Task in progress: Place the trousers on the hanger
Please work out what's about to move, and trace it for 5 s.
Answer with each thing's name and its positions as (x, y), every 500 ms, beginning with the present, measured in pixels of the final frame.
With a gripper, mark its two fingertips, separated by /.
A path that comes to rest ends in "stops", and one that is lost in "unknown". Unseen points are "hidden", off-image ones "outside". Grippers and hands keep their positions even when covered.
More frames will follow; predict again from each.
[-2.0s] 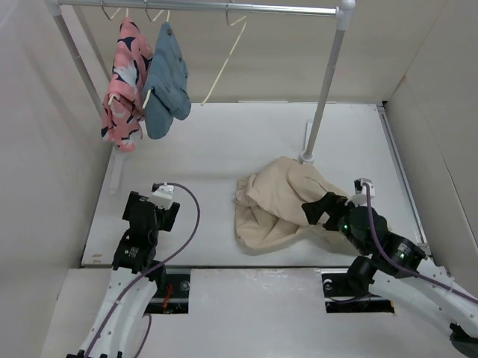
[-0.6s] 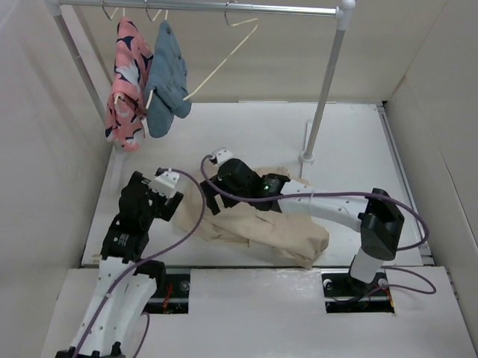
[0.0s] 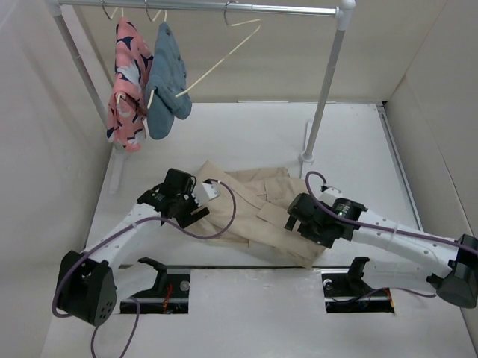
beige trousers: (255, 213) (252, 212) (260, 189) (263, 189) (263, 186) (251, 186) (244, 186) (252, 194) (257, 197) (258, 191) (260, 180)
robot's left gripper: (179, 198)/(189, 217) (169, 188)/(170, 190) (180, 171)/(195, 190) (212, 215)/(216, 226) (189, 191)/(190, 192) (156, 178)/(158, 179) (156, 180)/(157, 181) (175, 204)/(183, 230) (176, 185)/(194, 204) (182, 196)/(183, 197) (156, 151)/(158, 152)
robot's right gripper: (290, 227)/(315, 238) (308, 229)/(308, 229) (296, 146)/(296, 146) (271, 177)/(294, 183) (312, 166)/(329, 183) (316, 178)/(326, 199) (315, 187)/(315, 187) (325, 155)/(325, 155) (352, 158)/(352, 159) (362, 157)/(362, 157) (366, 142)/(366, 142)

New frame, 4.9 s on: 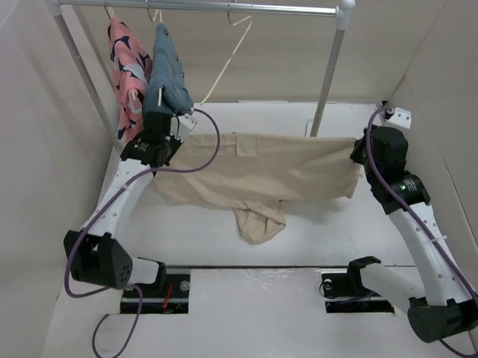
beige trousers: (259, 175) (264, 195) (265, 205) (265, 206) (265, 204) (262, 206) (249, 212) (243, 216) (235, 219) (234, 216) (232, 212)
cream hanger with metal hook: (229, 55) (231, 57) (227, 56) (228, 57) (232, 58) (236, 58) (234, 57) (236, 57) (238, 55) stops
robot's left gripper: (162, 152)/(163, 153) (150, 214)/(157, 227) (152, 197)/(167, 216) (209, 199)/(219, 217) (176, 192)/(177, 193) (101, 224)/(103, 224) (81, 242)/(83, 243) (81, 220)/(109, 228) (111, 236)/(135, 246) (111, 236)/(135, 246) (120, 228)/(142, 239)
robot's right gripper: (360, 142)/(361, 142) (375, 168)/(375, 168) (383, 170)/(384, 170) (381, 170)/(381, 171) (380, 175)/(380, 175) (392, 184)/(399, 202) (401, 183)/(409, 206) (301, 171)/(322, 175) (228, 171)/(247, 161) (227, 182)/(236, 176) (225, 154)/(225, 154)

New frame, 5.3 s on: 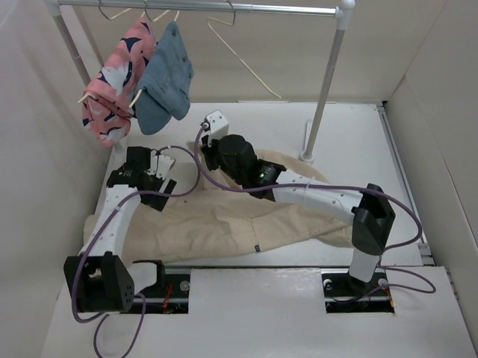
beige trousers: (232, 210) (232, 211) (232, 212) (232, 213) (232, 213) (232, 213) (237, 210) (242, 208) (243, 207) (245, 205) (246, 204)
robot's left gripper: (136, 194)/(159, 206) (159, 180)/(181, 195) (166, 188)/(186, 197) (171, 183)/(189, 194) (178, 181)/(196, 190) (190, 191)/(191, 191) (182, 161)/(183, 162) (167, 154)/(169, 155) (152, 149)/(154, 150) (134, 150)/(136, 150) (109, 148)/(111, 149)
robot's right gripper: (203, 146)/(203, 146) (208, 170)/(208, 170) (212, 196)/(212, 196) (218, 210)/(218, 210) (220, 221)/(220, 221) (222, 222)/(222, 222) (228, 196)/(251, 186) (340, 162)/(355, 182) (328, 178)/(340, 192) (349, 179)/(349, 179) (387, 156)/(387, 156)

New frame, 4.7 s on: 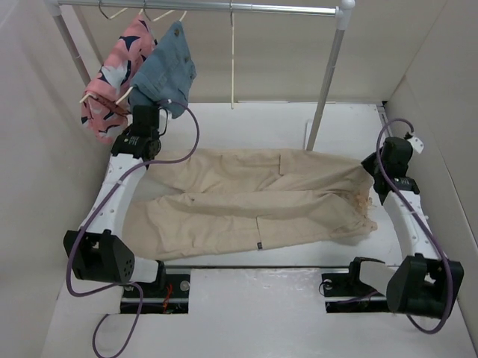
beige trousers: (246, 203) (246, 205) (245, 214) (242, 216) (240, 217) (242, 221) (243, 222) (242, 222) (237, 211) (235, 199) (236, 207)
robot's left gripper: (128, 146)/(130, 147) (98, 161)/(99, 162) (99, 180)/(101, 181) (75, 213)/(77, 214) (75, 230)/(77, 231) (72, 249)/(73, 250) (76, 259)/(97, 268) (86, 261)/(113, 267) (101, 256)/(104, 256) (91, 223)/(95, 223) (95, 231)/(98, 231)
robot's right gripper: (369, 159)/(369, 159) (386, 167)/(386, 167) (380, 167)/(380, 167) (378, 165)/(378, 165) (366, 179)/(366, 179) (364, 175)/(364, 175) (361, 189)/(372, 212) (350, 199)/(360, 222) (353, 211)/(353, 212) (357, 183)/(369, 198) (356, 195)/(368, 215)

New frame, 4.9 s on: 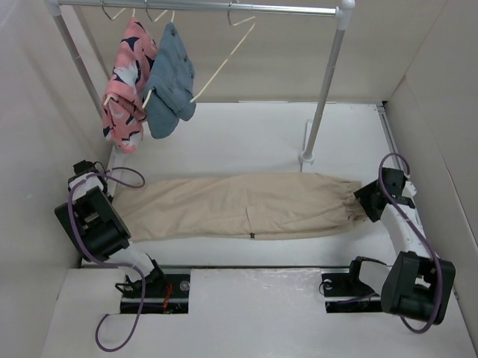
beige trousers: (236, 207) (236, 207) (240, 207) (234, 201) (247, 193) (268, 202) (266, 218) (235, 223) (231, 225) stops
robot's left gripper: (94, 229)/(97, 230) (95, 231)/(98, 231) (93, 229)/(104, 230) (114, 214)/(129, 218) (117, 205)/(143, 212) (117, 215)/(144, 221) (134, 213)/(156, 219) (158, 224)/(164, 226) (154, 220)/(164, 223) (139, 197)/(158, 203) (161, 219)/(176, 227)
robot's right gripper: (358, 197)/(367, 212) (349, 204)/(359, 224) (362, 207)/(363, 208) (389, 156)/(391, 157) (380, 165)/(381, 166) (420, 159)/(422, 160) (354, 144)/(356, 145) (213, 194)/(215, 193) (187, 226)/(190, 223) (169, 249)/(182, 224) (261, 191)/(283, 188)

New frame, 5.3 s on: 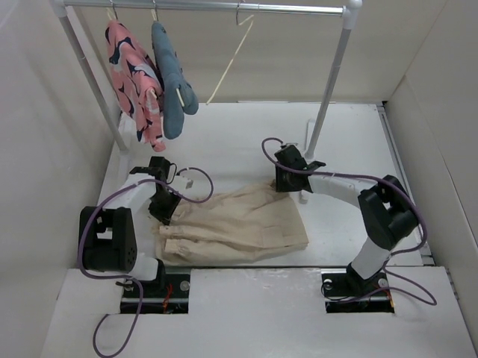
beige trousers: (232, 226) (232, 204) stops
cream hanger with metal hook: (232, 56) (234, 56) (240, 54) (238, 57) (235, 56) (238, 56) (238, 57) (238, 57) (241, 57) (244, 61) (240, 67)
robot's left gripper: (166, 223)/(168, 224) (157, 195)/(159, 195) (145, 190)/(165, 202) (143, 206)/(164, 218) (156, 210)/(157, 211) (152, 203)/(162, 210) (167, 208)/(182, 223) (163, 203)/(180, 218) (162, 204)/(179, 219) (160, 203)/(177, 218) (158, 199)/(176, 214)
robot's right gripper: (279, 187)/(286, 187) (290, 163)/(290, 163) (272, 165)/(290, 169) (277, 203)/(298, 205) (287, 217)/(287, 217) (283, 213)/(294, 216) (282, 192)/(301, 194) (270, 82)/(294, 81) (226, 64)/(241, 67) (229, 61)/(229, 61) (222, 85)/(222, 85)

